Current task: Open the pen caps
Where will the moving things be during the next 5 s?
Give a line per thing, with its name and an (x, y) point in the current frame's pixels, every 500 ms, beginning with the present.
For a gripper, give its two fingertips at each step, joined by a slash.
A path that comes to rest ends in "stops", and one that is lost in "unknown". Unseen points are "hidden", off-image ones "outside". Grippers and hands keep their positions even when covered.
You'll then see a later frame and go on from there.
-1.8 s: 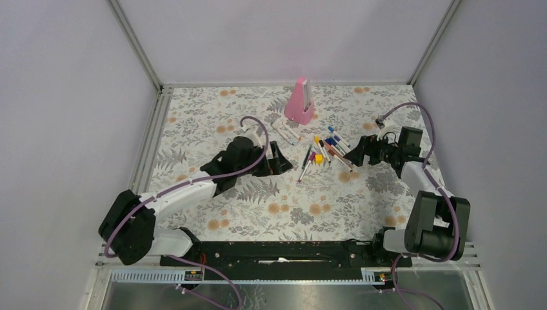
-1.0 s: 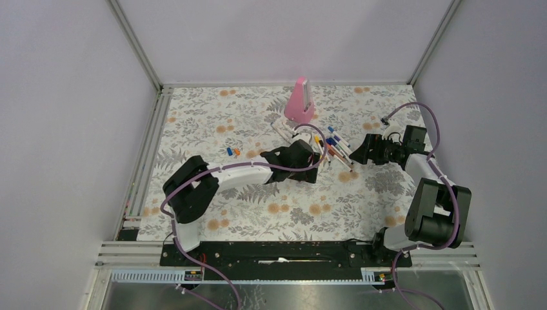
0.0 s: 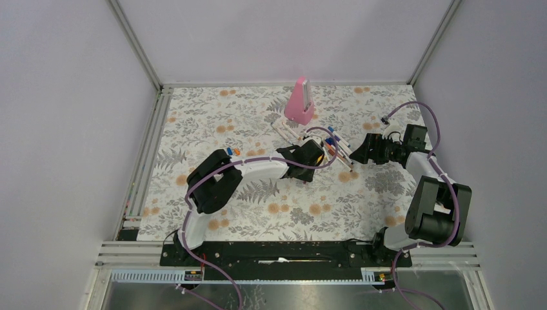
white pen with magenta tip: hidden hidden hidden hidden (329, 157) (336, 159) (339, 164) (336, 170) (332, 176) (327, 182) (325, 182)
magenta pen cap: hidden hidden hidden hidden (333, 138) (341, 139) (342, 144) (337, 151) hidden hidden hidden
robot's left gripper: (304, 175)/(309, 177) (307, 177)/(308, 177) (303, 179)/(304, 179) (308, 175)/(309, 175) (323, 164)/(324, 164) (336, 168)/(337, 168) (338, 168)/(340, 168) (313, 160)/(329, 162) (312, 159)/(322, 160) (325, 164)/(330, 164) (327, 163)/(328, 164)
robot's right gripper: (350, 156)/(364, 155) (351, 156)/(365, 155) (350, 156)/(363, 155) (347, 155)/(356, 152) (342, 151)/(346, 150) (334, 153)/(336, 154) (334, 154)/(334, 154) (330, 164)/(330, 164) (321, 178)/(321, 178) stops

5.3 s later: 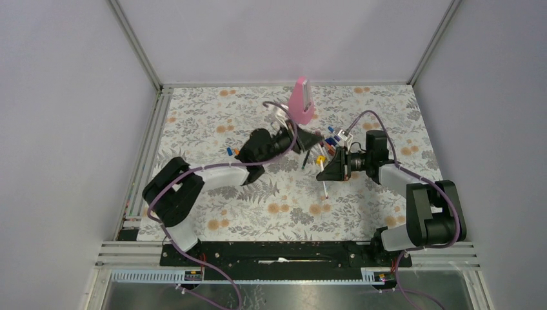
white pen with magenta tip: (324, 180) (323, 182) (327, 180) (331, 178) (331, 178) (331, 178) (332, 177) (336, 173) (327, 150) (306, 133) (297, 128)
magenta pen cap: hidden (283, 94) hidden hidden hidden hidden (245, 148) stops
robot's left gripper: (322, 135)/(323, 135) (287, 96)/(288, 96) (255, 144)/(256, 143) (250, 143)/(251, 142) (242, 147)/(243, 146) (240, 147)/(243, 146) (239, 143)/(244, 141) (227, 139)/(243, 132) (219, 150)/(242, 146) (220, 153)/(243, 152) (221, 154)/(243, 153)
robot's right gripper: (316, 177)/(316, 177) (316, 180)/(316, 180) (323, 174)/(323, 174) (325, 176)/(325, 175) (325, 176)/(325, 176) (325, 176)/(325, 175) (325, 176)/(325, 175) (329, 172)/(329, 172) (322, 146)/(322, 145) (299, 128)/(300, 128) (294, 126)/(294, 125)

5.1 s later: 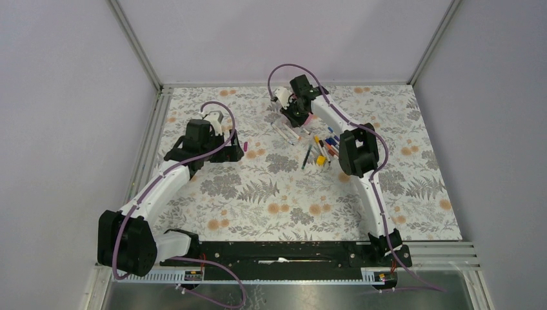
dark green pen: (307, 156) (307, 156) (307, 156) (307, 156) (307, 156) hidden (307, 156) (307, 156) hidden (308, 153) (318, 157)
robot's left gripper: (221, 154)/(243, 153) (218, 150)/(239, 148) (226, 152)/(243, 149) (249, 170)/(263, 165) (278, 161)/(299, 164) (292, 160)/(310, 165) (300, 159)/(308, 162) (303, 159)/(306, 160) (303, 162)/(304, 162) (302, 160)/(303, 160) (313, 162)/(314, 162)
robot's right gripper: (294, 126)/(294, 125) (293, 129)/(296, 124) (310, 146)/(316, 135) (341, 173)/(353, 163) (346, 162)/(360, 153) (346, 162)/(360, 152) (346, 162)/(360, 152) (347, 162)/(360, 153) (347, 162)/(361, 153) (345, 163)/(358, 153) (340, 159)/(346, 154)

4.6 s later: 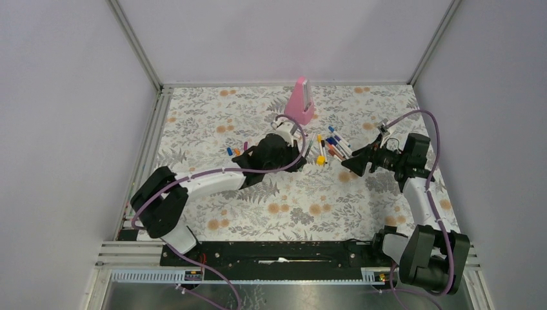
dark green pen: (308, 153) (320, 158) (331, 163) (338, 165) (336, 170) (334, 175) (331, 179) (328, 184) (325, 185) (329, 182) (336, 176)
robot's left gripper: (305, 161)/(306, 161) (321, 162)/(321, 162) (332, 165)/(333, 165) (338, 167)/(338, 167) (321, 162)/(337, 167) (317, 156)/(327, 164) (330, 163)/(334, 166) (332, 163)/(333, 164) (296, 89)/(298, 90) (268, 122)/(270, 122) (254, 145)/(257, 145)
robot's right gripper: (342, 162)/(351, 153) (341, 155)/(345, 154) (335, 153)/(337, 153) (333, 154)/(333, 154) (331, 162)/(331, 162) (326, 175)/(326, 175) (322, 180)/(322, 179) (322, 179)/(322, 179) (318, 182)/(317, 181) (324, 177)/(324, 176) (330, 173)/(330, 172)

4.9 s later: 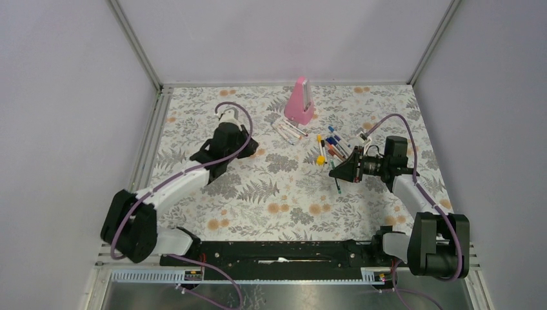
dark green pen: (336, 176) (336, 176) (336, 176) (335, 174) (333, 160) (330, 146) (317, 135) (308, 128) stops
robot's left gripper: (254, 145)/(257, 144) (255, 144)/(258, 144) (255, 145)/(258, 145) (251, 146)/(257, 145) (247, 140)/(258, 139) (225, 135)/(250, 138) (219, 136)/(244, 141) (217, 136)/(242, 142) stops
robot's right gripper: (329, 173)/(330, 172) (330, 172)/(330, 171) (330, 172)/(330, 171) (330, 172)/(331, 171) (332, 172)/(332, 171) (325, 141)/(326, 140) (304, 123)/(305, 122) (301, 125)/(301, 124) (301, 124)/(302, 122) (301, 125)/(304, 121) (303, 131)/(311, 120)

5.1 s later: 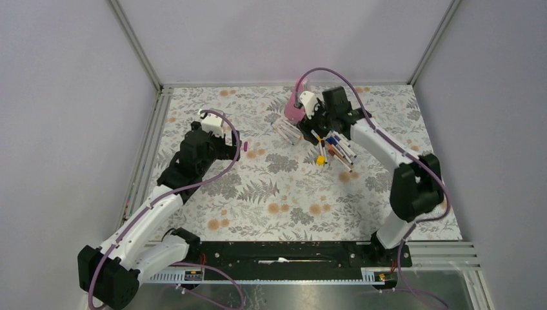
white marker with brown cap: (340, 159) (340, 159) (340, 159) (340, 159) (340, 159) (339, 161) (339, 161) (340, 161) (339, 162) (329, 166) (322, 169)
robot's left gripper: (215, 135)/(240, 141) (215, 136)/(240, 141) (215, 136)/(240, 142) (215, 136)/(240, 142) (215, 136)/(241, 142) (215, 136)/(241, 142) (215, 136)/(241, 142) (216, 136)/(241, 142) (225, 137)/(249, 145) (254, 148)/(269, 150) (283, 164)/(298, 162)
robot's right gripper: (305, 138)/(315, 123) (332, 161)/(345, 152) (337, 160)/(347, 154) (336, 158)/(342, 154) (338, 164)/(343, 160) (338, 166)/(341, 163) (338, 165)/(340, 163) (343, 168)/(344, 167) (341, 163)/(342, 162) (331, 167)/(332, 166) (323, 172)/(324, 171)

